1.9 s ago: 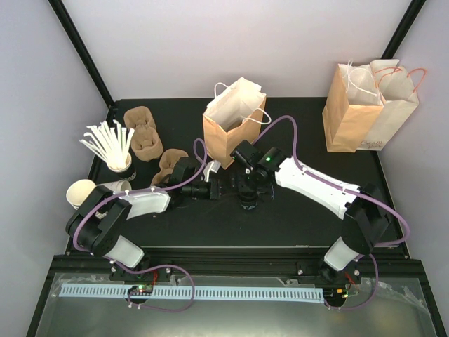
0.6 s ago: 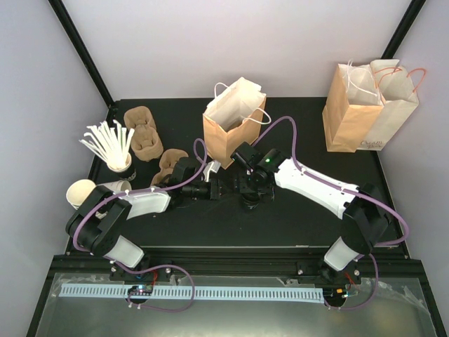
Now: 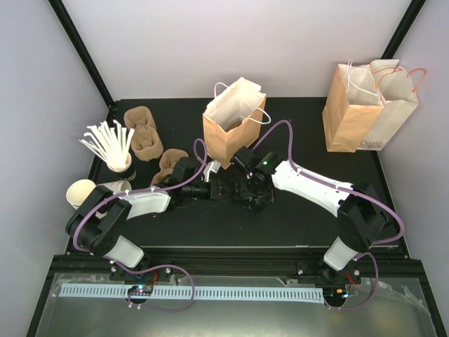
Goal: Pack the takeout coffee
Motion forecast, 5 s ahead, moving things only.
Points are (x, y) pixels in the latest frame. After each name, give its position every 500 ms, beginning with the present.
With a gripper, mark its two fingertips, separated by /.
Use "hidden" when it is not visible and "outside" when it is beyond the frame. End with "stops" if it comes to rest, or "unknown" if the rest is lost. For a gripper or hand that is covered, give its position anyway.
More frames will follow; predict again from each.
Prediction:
black coffee cup with white lettering: (250, 201) (250, 202) (248, 203) (246, 204) (244, 205) (242, 209) (240, 215) (236, 219) (237, 217) (238, 214) (237, 213)
black plastic cup lid: (257, 199) (258, 202) (258, 204) (256, 206) (255, 208) (254, 212) (250, 219) (246, 224) (247, 222) stops
left gripper: (234, 188)/(234, 192) (233, 191)/(233, 194) (233, 193)/(233, 196) (233, 195)/(232, 198) (233, 197)/(232, 200) (232, 197)/(231, 200) (232, 200)/(231, 203) (226, 207)/(225, 210) (223, 214)/(223, 217) (221, 221)/(220, 224) (222, 222)/(221, 225)
right gripper: (236, 197)/(254, 204) (235, 196)/(252, 204) (238, 196)/(252, 203) (246, 197)/(252, 202) (254, 198)/(254, 202) (258, 204)/(258, 207) (257, 209)/(257, 213) (249, 210)/(251, 216) (244, 213)/(247, 221) (238, 216)/(243, 225) (236, 218)/(244, 230)

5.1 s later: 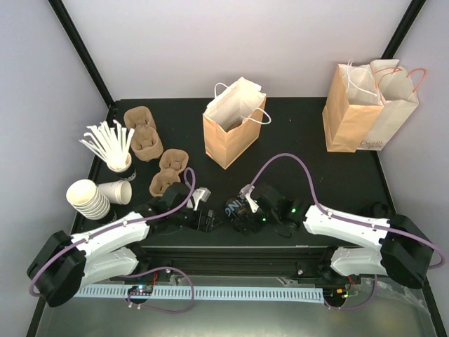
black coffee cup with white lettering: (237, 213) (236, 212) (238, 211) (241, 212) (249, 226) (258, 245) (257, 244) (255, 242) (253, 240) (254, 240) (249, 234)
black plastic cup lid: (245, 220) (243, 221) (243, 220) (246, 219) (259, 245) (275, 279) stops
left gripper: (222, 221)/(222, 224) (223, 223)/(222, 225) (224, 218)/(224, 221) (224, 214)/(223, 216) (225, 213)/(225, 216) (228, 223)/(226, 227) (238, 248)/(227, 260) (251, 248)/(230, 267) (254, 243)/(232, 266) (257, 237)/(242, 259) (251, 228)/(242, 246)
right gripper: (235, 219)/(244, 231) (234, 220)/(246, 232) (233, 218)/(243, 230) (236, 209)/(246, 220) (241, 211)/(248, 219) (247, 224)/(254, 230) (251, 236)/(262, 243) (253, 230)/(262, 234) (254, 224)/(261, 227) (255, 218)/(260, 222) (258, 219)/(261, 224)

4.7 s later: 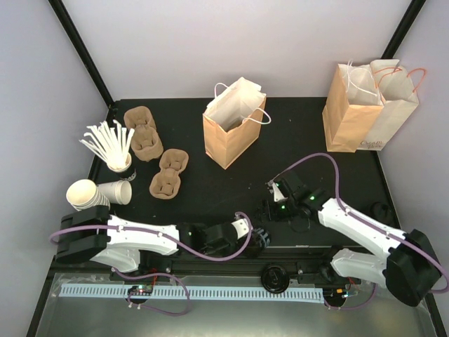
black coffee cup with white lettering: (255, 241) (244, 228) (233, 216) (221, 204) stops
black plastic cup lid: (275, 279) (275, 279) (275, 279) (275, 279) (275, 279) (275, 279) (274, 280) (267, 279) (262, 277) (262, 277) (255, 280)
left gripper: (258, 234)/(248, 256) (244, 222)/(236, 237) (230, 210)/(225, 219) (216, 198)/(213, 200) (215, 198)/(213, 201) (217, 196)/(213, 199) (216, 184)/(214, 189) (210, 174)/(209, 177) (208, 177)/(208, 180) (212, 185)/(212, 187) (213, 187)/(213, 189)
right gripper: (257, 214)/(260, 218) (259, 224)/(263, 229) (261, 234)/(267, 239) (264, 244)/(270, 249) (264, 265)/(273, 270) (268, 276)/(276, 280) (270, 278)/(278, 281) (265, 276)/(271, 278) (259, 272)/(265, 273) (260, 274)/(266, 276) (259, 279)/(264, 281)

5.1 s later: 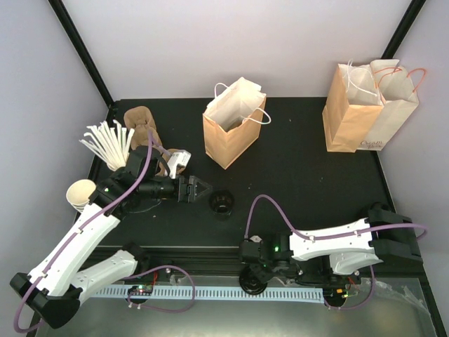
black plastic cup lid: (253, 280) (251, 277) (250, 276) (249, 276) (243, 259) (234, 223) (227, 187) (225, 174) (206, 245) (197, 272) (197, 272)
left gripper: (213, 187)/(213, 190) (213, 192)/(213, 194) (213, 195)/(213, 197) (214, 196)/(214, 198) (216, 194)/(216, 196) (220, 188)/(220, 190) (219, 185)/(219, 187) (199, 165)/(207, 193) (206, 165)/(215, 197) (201, 162)/(212, 188) (194, 190)/(194, 197)
right gripper: (257, 279)/(263, 282) (257, 271)/(262, 273) (257, 270)/(262, 272) (258, 275)/(261, 277) (249, 257)/(252, 259) (240, 220)/(241, 223) (232, 185)/(232, 187) (231, 172)/(231, 174) (237, 179)/(237, 181) (246, 187)/(246, 190) (249, 188)/(249, 190)

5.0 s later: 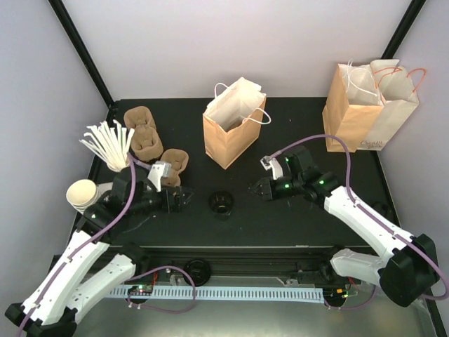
black plastic cup lid: (197, 272) (197, 272) (197, 272) (197, 272) (197, 272) (197, 272) (198, 273) (209, 260) (220, 235) (225, 214) (226, 207)
left gripper: (194, 190)/(194, 197) (192, 216)/(191, 220) (195, 241)/(193, 243) (198, 259)/(196, 260) (196, 268)/(193, 269) (196, 272)/(192, 273) (196, 272)/(193, 273) (204, 257)/(202, 259) (217, 234)/(215, 236) (225, 215)/(224, 218) (225, 209)/(224, 212)
right gripper: (249, 188)/(249, 190) (250, 190)/(250, 192) (250, 191)/(250, 193) (250, 191)/(250, 193) (250, 192)/(250, 194) (250, 193)/(250, 195) (250, 194)/(250, 196) (250, 194)/(251, 197) (250, 187)/(245, 194) (250, 178)/(239, 194) (245, 177)/(236, 205)

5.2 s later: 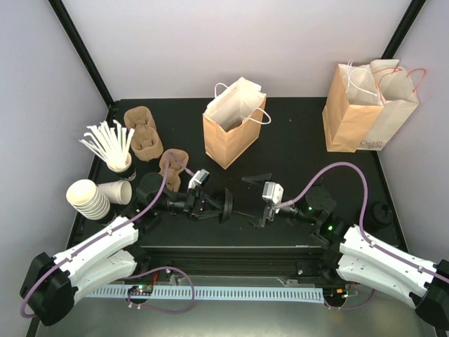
black plastic cup lid: (226, 206) (228, 202) (229, 197) (230, 190) (229, 191) (229, 192) (227, 192) (235, 207) (262, 251) (269, 262) (269, 262)
left gripper: (224, 209)/(223, 211) (226, 205)/(225, 208) (226, 199)/(226, 202) (227, 192)/(226, 195) (226, 193)/(225, 195) (227, 193)/(226, 196) (224, 195)/(223, 198) (224, 196)/(223, 199) (229, 197)/(228, 200) (224, 198)/(224, 201) (216, 200)/(216, 203)
right gripper: (242, 179)/(234, 212) (243, 184)/(237, 220) (242, 180)/(236, 216) (241, 175)/(234, 208) (238, 174)/(230, 207) (234, 176)/(227, 207) (232, 177)/(227, 205) (233, 178)/(228, 203) (240, 179)/(231, 201) (245, 199)/(240, 215) (250, 226)/(251, 235)

